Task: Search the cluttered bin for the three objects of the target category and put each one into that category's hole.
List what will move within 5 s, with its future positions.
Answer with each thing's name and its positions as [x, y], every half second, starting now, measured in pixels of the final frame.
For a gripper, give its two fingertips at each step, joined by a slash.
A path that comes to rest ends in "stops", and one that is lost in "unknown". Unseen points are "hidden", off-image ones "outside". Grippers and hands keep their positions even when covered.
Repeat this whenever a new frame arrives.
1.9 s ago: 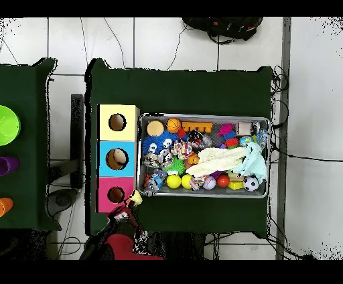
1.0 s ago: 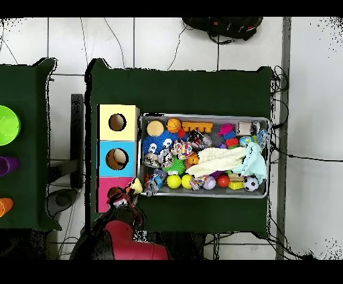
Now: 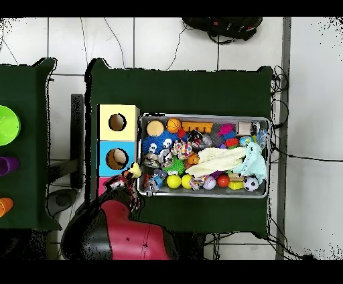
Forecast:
yellow rubber duck: [135, 170] [131, 171] [123, 175] [120, 176] [122, 179] [125, 182] [117, 186] [115, 189] [117, 187] [121, 185] [124, 185]
gripper: [135, 176]/[135, 176] [131, 178]/[131, 178] [122, 182]/[122, 182] [117, 182]/[117, 182] [121, 185]/[121, 185] [127, 187]/[127, 187] [119, 192]/[119, 192] [113, 196]/[113, 196] [118, 194]/[118, 194] [122, 192]/[122, 192] [127, 190]/[127, 190]

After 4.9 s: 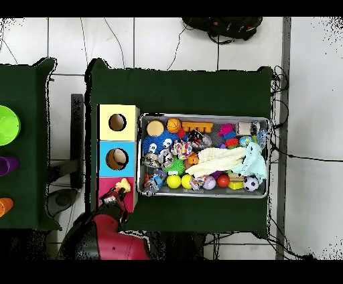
yellow rubber duck: [124, 185] [124, 184] [123, 183] [123, 182] [122, 181] [119, 180] [98, 183] [81, 208] hidden [88, 213] [108, 177]
gripper: [127, 191]/[127, 191] [126, 187]/[126, 187] [125, 187]/[125, 187] [123, 184]/[123, 184] [122, 183]/[122, 183] [118, 183]/[118, 183] [98, 184]/[98, 184] [75, 217]/[75, 217] [67, 241]/[67, 241] [91, 218]/[91, 218] [105, 185]/[105, 185]

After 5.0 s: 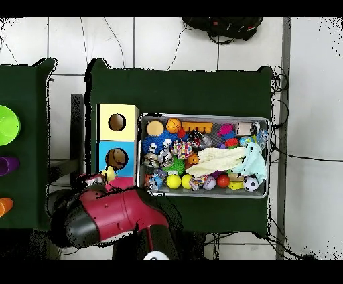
yellow rubber duck: [110, 174] [122, 162] [122, 172] [107, 185] [92, 197] [85, 206] [92, 201] [104, 194] [110, 194] [111, 198] [122, 193]
gripper: [107, 180]/[107, 180] [121, 169]/[121, 169] [120, 181]/[120, 181] [107, 195]/[107, 195] [89, 203]/[89, 203] [85, 214]/[85, 214] [90, 207]/[90, 207] [106, 198]/[106, 198] [107, 201]/[107, 201] [108, 206]/[108, 206] [121, 200]/[121, 200]

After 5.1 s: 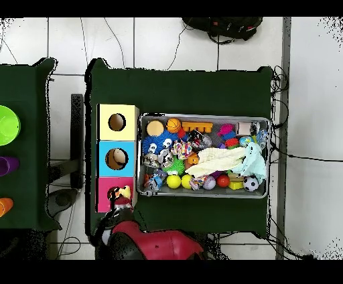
yellow rubber duck: [124, 192] [131, 188] [116, 186] [116, 185] [119, 187] [118, 195] [116, 197] [116, 198] [116, 198] hidden hidden
gripper: [125, 198]/[125, 198] [128, 195]/[128, 195] [115, 193]/[115, 193] [114, 192]/[114, 192] [118, 194]/[118, 194] [115, 201]/[115, 201] [115, 202]/[115, 202] [115, 202]/[115, 202] [114, 201]/[115, 202] stops

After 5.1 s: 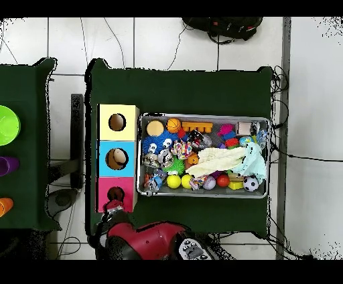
gripper: [114, 198]/[116, 202] [115, 198]/[116, 202] [115, 197]/[117, 202] [124, 198]/[126, 205] [132, 194]/[135, 205] [135, 194]/[138, 205] [142, 191]/[146, 202] [166, 191]/[168, 201] [164, 197]/[168, 207] [146, 200]/[152, 208] [153, 195]/[159, 203]

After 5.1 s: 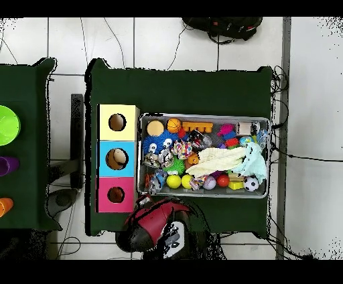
blue and silver wrapped toy: [157, 182] [157, 182] [155, 180] [152, 179] [151, 178] stops
gripper: [153, 195]/[159, 203] [154, 194]/[159, 203] [163, 190]/[168, 199] [175, 187]/[177, 196] [178, 187]/[179, 197] [170, 187]/[173, 196] [164, 186]/[167, 196] [163, 186]/[166, 196] [163, 186]/[165, 196] [162, 186]/[164, 196] [156, 174]/[157, 184]

